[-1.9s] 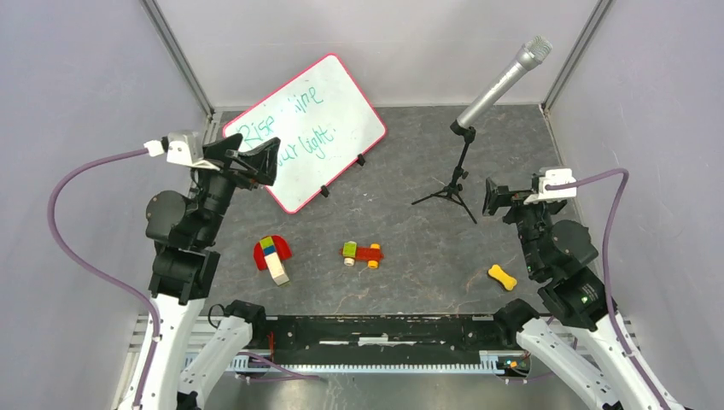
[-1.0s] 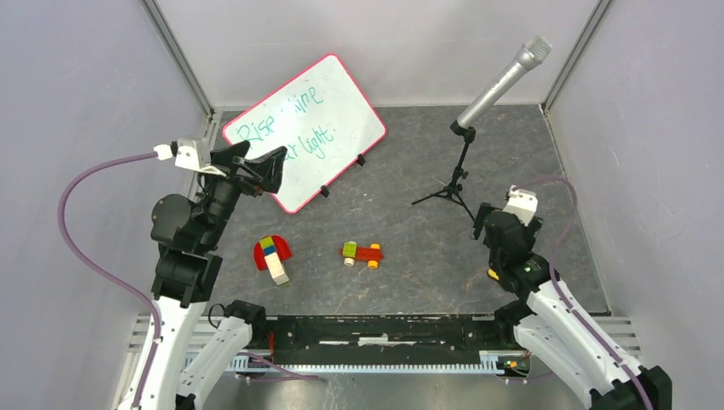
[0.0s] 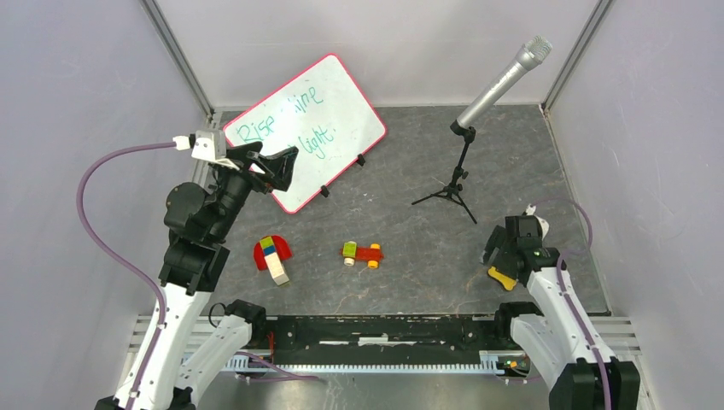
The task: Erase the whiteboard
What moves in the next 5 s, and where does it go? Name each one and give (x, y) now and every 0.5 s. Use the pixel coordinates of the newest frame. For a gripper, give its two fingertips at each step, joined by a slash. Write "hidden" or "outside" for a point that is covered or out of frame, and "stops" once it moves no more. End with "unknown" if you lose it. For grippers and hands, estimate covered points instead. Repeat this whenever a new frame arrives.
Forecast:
yellow bone-shaped eraser: (502, 276) (463, 273) (439, 273) (433, 274) (421, 279) (415, 281) (415, 281) (418, 283) (421, 285) hidden hidden
robot's left gripper: (262, 141)/(295, 146) (266, 141)/(299, 145) (271, 141)/(303, 145) (276, 142)/(308, 147) (295, 150)/(325, 153) (353, 220)/(375, 233) (393, 255)/(399, 288) (428, 262)/(427, 296) (420, 261)/(420, 293) (419, 271)/(419, 288) (418, 273)/(418, 285)
robot's right gripper: (485, 260)/(515, 275) (441, 263)/(468, 272) (400, 256)/(427, 256) (433, 255)/(464, 253) (408, 272)/(432, 270) (413, 238)/(443, 235) (481, 206)/(516, 217) (500, 211)/(534, 225) (498, 213)/(532, 226) (488, 215)/(522, 226) (482, 217)/(516, 226)

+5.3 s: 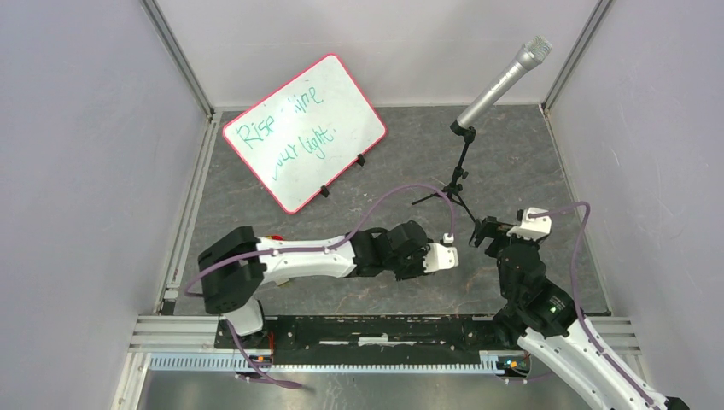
pink-framed whiteboard: (305, 134) (305, 134) (305, 134) (305, 134) (305, 134) (305, 134) (304, 132) (303, 130) (302, 128) (304, 133) (321, 162)
robot's left gripper: (418, 259)/(420, 272) (392, 233)/(398, 245) (354, 203)/(364, 213) (337, 197)/(348, 205) (321, 194)/(332, 201) (316, 196)/(326, 202) (311, 193)/(322, 199) (310, 193)/(321, 199) (310, 193)/(321, 199) (308, 192)/(319, 197) (313, 184)/(324, 189)
robot's right gripper: (477, 218)/(512, 225) (441, 234)/(473, 226) (406, 238)/(430, 222) (380, 212)/(404, 196) (352, 176)/(369, 166) (353, 172)/(366, 165) (352, 167)/(366, 160) (350, 166)/(369, 156) (354, 159)/(367, 152) (358, 160)/(360, 159) (377, 194)/(380, 192)

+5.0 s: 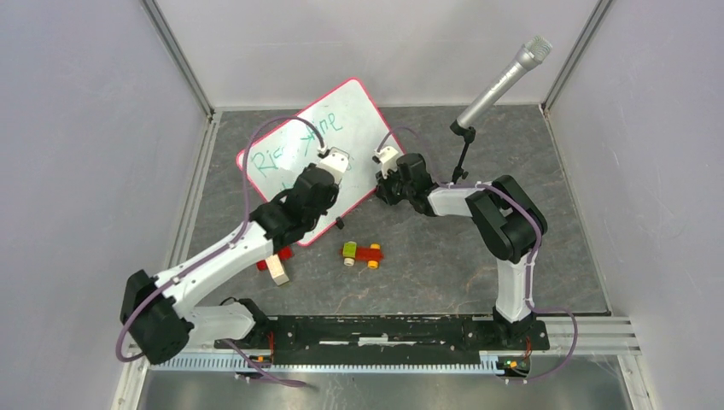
robot's left gripper: (313, 185)/(324, 190) (320, 168)/(340, 176) (318, 171)/(343, 180) (321, 178)/(336, 183) (323, 178)/(332, 181) (300, 159)/(309, 160) (334, 174)/(342, 176) (322, 171)/(331, 172) (310, 167)/(319, 169) (338, 173)/(346, 175) (315, 145)/(324, 146)

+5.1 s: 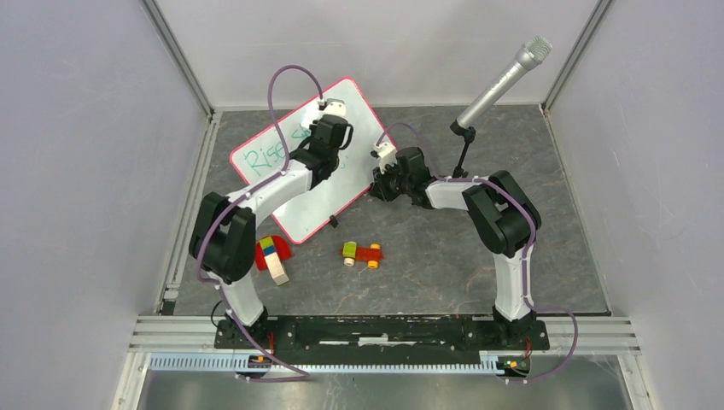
robot's left gripper: (317, 146)/(326, 147) (346, 162)/(354, 164) (303, 142)/(312, 142) (314, 170)/(322, 171) (332, 182)/(340, 184) (271, 172)/(279, 171) (302, 186)/(310, 187) (259, 177)/(268, 175) (291, 192)/(299, 192) (263, 194)/(271, 192) (291, 206)/(299, 205)

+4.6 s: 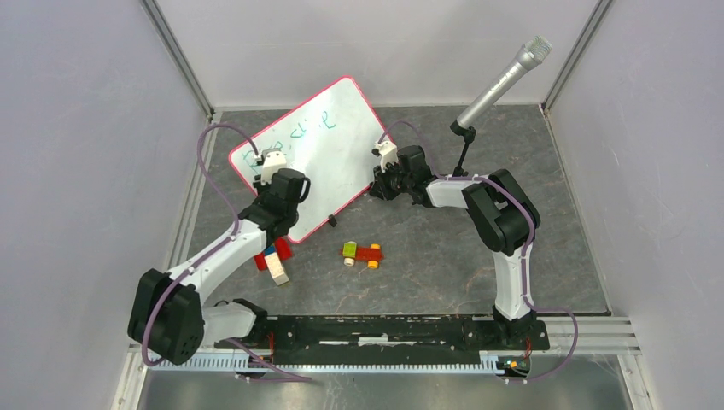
robot's left gripper: (265, 196)/(273, 194) (290, 206)/(298, 204) (268, 201)/(277, 198) (290, 160)/(298, 158) (289, 117)/(298, 116) (311, 135)/(319, 135) (280, 128)/(289, 127) (303, 151)/(311, 152) (257, 140)/(266, 138) (275, 153)/(284, 152) (265, 153)/(274, 151)

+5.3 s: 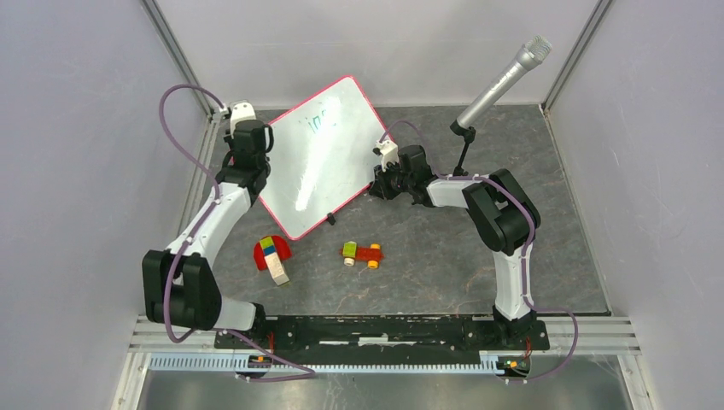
robot's left gripper: (239, 151)/(248, 149) (255, 154)/(264, 152) (242, 156)/(250, 153) (235, 151)/(243, 149) (263, 155)/(271, 154) (237, 159)/(245, 157) (255, 156)/(263, 155) (237, 163)/(246, 160) (270, 171)/(278, 170) (267, 161)/(276, 159) (319, 121)/(326, 120)

